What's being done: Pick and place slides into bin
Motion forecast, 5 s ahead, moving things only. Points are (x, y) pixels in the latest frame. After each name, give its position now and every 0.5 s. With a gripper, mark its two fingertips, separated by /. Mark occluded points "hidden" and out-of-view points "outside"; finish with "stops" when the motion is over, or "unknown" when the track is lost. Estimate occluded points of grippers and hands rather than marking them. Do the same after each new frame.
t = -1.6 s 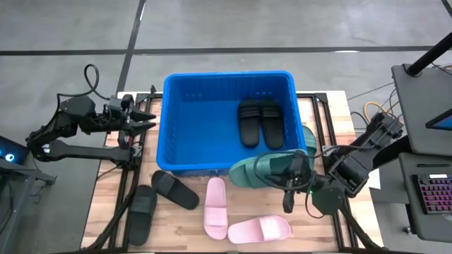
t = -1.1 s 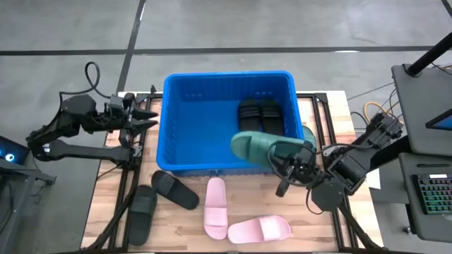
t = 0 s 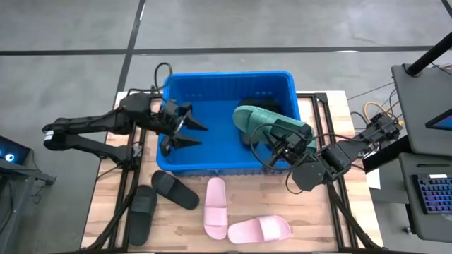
green slide: (273, 131) (273, 130) (273, 130) (272, 130) (271, 129) (270, 128) (270, 128) (266, 132) (252, 128) (247, 130) (244, 134)
robot's left gripper: (207, 129)/(202, 140) (219, 119)/(217, 131) (229, 114)/(231, 124) (235, 109)/(236, 119) (238, 109)/(239, 117) (237, 112)/(237, 113) (237, 111)/(237, 111) (234, 112)/(234, 112) (221, 107)/(221, 108) (218, 111)/(218, 111) (217, 114)/(217, 115)
robot's right gripper: (265, 130)/(265, 130) (266, 129)/(266, 129) (266, 129)/(266, 129) (265, 130)/(265, 130) (263, 130)/(263, 130) (262, 130)/(262, 130) (260, 131)/(263, 129) (259, 134)/(267, 125) (261, 133)/(269, 124) (261, 132)/(269, 121) (256, 134)/(263, 124)

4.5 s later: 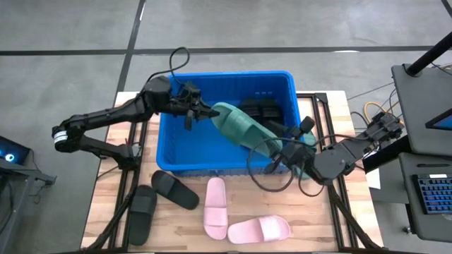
green slide: (247, 130) (244, 134) (242, 138) (240, 140) (238, 143) (237, 144) (236, 144) (236, 144) (232, 147) (232, 152) (232, 152)
robot's left gripper: (218, 111)/(218, 111) (217, 114)/(217, 115) (217, 115)/(216, 115) (217, 116)/(217, 116) (215, 121)/(214, 121) (215, 121)/(215, 121) (214, 121)/(214, 122) (214, 123)/(214, 123) (215, 118)/(212, 120) (212, 102)/(209, 106) (188, 89)/(185, 98)
robot's right gripper: (261, 132)/(269, 121) (256, 134)/(263, 124) (252, 135)/(259, 124) (241, 148)/(242, 137) (244, 147)/(243, 137) (237, 150)/(235, 141) (228, 146)/(226, 139) (227, 139)/(227, 139) (230, 137)/(230, 137) (235, 137)/(235, 137) (236, 135)/(236, 135)

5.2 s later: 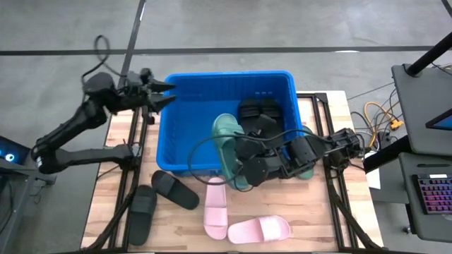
green slide: (231, 151) (227, 132) (222, 129) (217, 123) (215, 119) (218, 116) (217, 114) (212, 116) (209, 115) (210, 110) (213, 106)
robot's left gripper: (174, 85)/(175, 94) (162, 91)/(164, 100) (159, 94)/(160, 103) stops
robot's right gripper: (235, 132)/(235, 132) (233, 114)/(233, 114) (229, 106)/(229, 106) (225, 103)/(225, 103) (222, 104)/(222, 104) (222, 98)/(222, 98) (219, 98)/(219, 98) (213, 103)/(213, 103) (211, 102)/(211, 102) (216, 97)/(216, 97) (217, 89)/(217, 89)

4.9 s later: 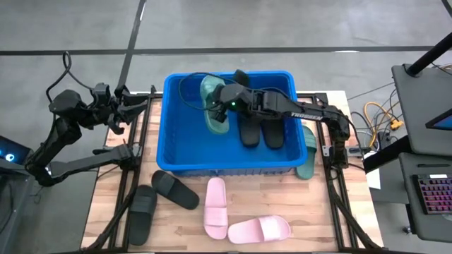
green slide: (214, 105) (211, 110) (208, 115) (207, 119) stops
robot's right gripper: (217, 91)/(217, 91) (211, 94)/(211, 94) (207, 109)/(207, 109) (207, 106)/(207, 106) (211, 108)/(211, 108) (210, 110)/(210, 110) (205, 109)/(205, 109) (207, 107)/(207, 107) (207, 109)/(207, 107) (205, 114)/(206, 110) (207, 116)/(207, 111)

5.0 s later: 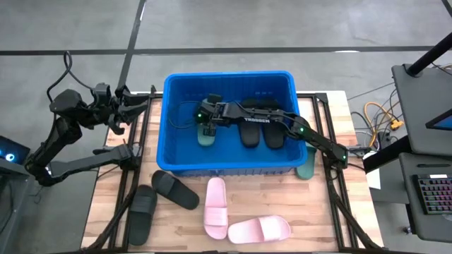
robot's left gripper: (159, 97)/(158, 104) (158, 98)/(158, 105) (158, 98)/(157, 105) (158, 98)/(158, 105) (158, 98)/(158, 105) (159, 98)/(159, 105) (162, 97)/(162, 103) (164, 94)/(164, 100) (166, 94)/(167, 100) (169, 95)/(170, 100) (170, 94)/(171, 100)
robot's right gripper: (207, 116)/(207, 111) (206, 115)/(207, 109) (204, 106)/(206, 101) (206, 99)/(208, 93) (238, 96)/(239, 91) (265, 103)/(266, 100) (288, 119)/(288, 117) (304, 117)/(305, 114) (310, 136)/(313, 127) (319, 145)/(322, 137) (316, 152)/(320, 142)

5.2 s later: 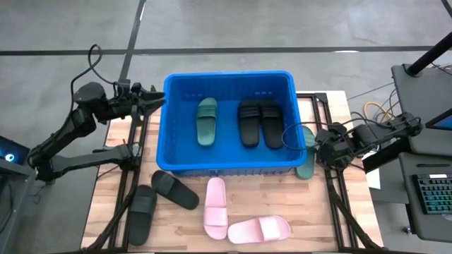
green slide: (206, 121) (206, 121) (206, 121) (206, 121) (206, 121) (206, 121) (206, 121) (206, 121) (203, 121) (196, 120) (193, 120)
blue plastic bin: (231, 123) (231, 123) (230, 123) (230, 123) (230, 123) (230, 123) (230, 123) (230, 123) (226, 122) (217, 121) (213, 121)
black slide: (249, 123) (249, 123) (249, 123) (249, 123) (249, 123) (249, 123) (249, 123) (249, 123) (245, 123) (239, 122) (235, 122)
black slide: (272, 123) (272, 123) (272, 123) (272, 123) (272, 123) (272, 123) (272, 123) (272, 123) (268, 124) (261, 123) (258, 123)
robot's left gripper: (172, 95)/(173, 100) (174, 95)/(175, 101) (172, 95)/(172, 100) (170, 95)/(171, 100) (169, 95)/(170, 100) (169, 95)/(170, 100) (169, 95)/(169, 100) (167, 95)/(168, 100) (165, 95)/(166, 100) (164, 95)/(164, 100) (160, 95)/(160, 100)
robot's right gripper: (314, 151)/(320, 141) (311, 153)/(317, 143) (307, 145)/(317, 141) (312, 134)/(321, 136) (311, 149)/(318, 141) (309, 152)/(312, 142) (307, 155)/(312, 144) (316, 159)/(318, 147) (312, 156)/(316, 144) (311, 154)/(316, 143) (313, 147)/(318, 139)

